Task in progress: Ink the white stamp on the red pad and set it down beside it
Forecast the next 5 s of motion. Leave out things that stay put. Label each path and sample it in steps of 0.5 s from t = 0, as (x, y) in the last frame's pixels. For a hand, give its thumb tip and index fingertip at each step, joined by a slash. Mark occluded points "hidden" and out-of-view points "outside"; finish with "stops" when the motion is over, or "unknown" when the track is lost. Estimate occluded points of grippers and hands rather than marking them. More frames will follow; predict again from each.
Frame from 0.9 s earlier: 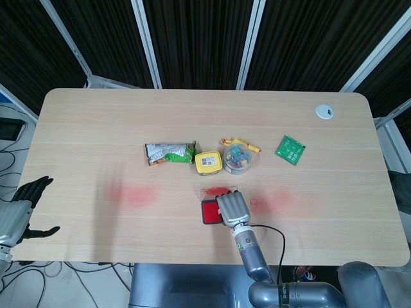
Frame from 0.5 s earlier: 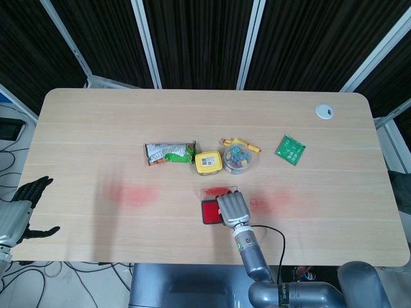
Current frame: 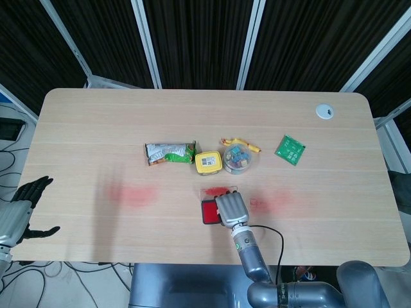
right robot hand: (222, 215)/(218, 203) (220, 215)/(216, 203) (218, 215)/(215, 203) (218, 215)/(215, 203) (218, 215)/(215, 203) (218, 214)/(215, 202) (240, 208)/(236, 194) (250, 207)/(248, 196) stops

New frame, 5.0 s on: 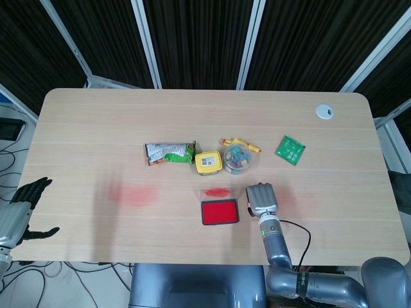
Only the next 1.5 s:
right robot hand: (250, 207)/(249, 196) (250, 207)/(249, 194) (250, 207)/(247, 189) (260, 210)/(254, 176)

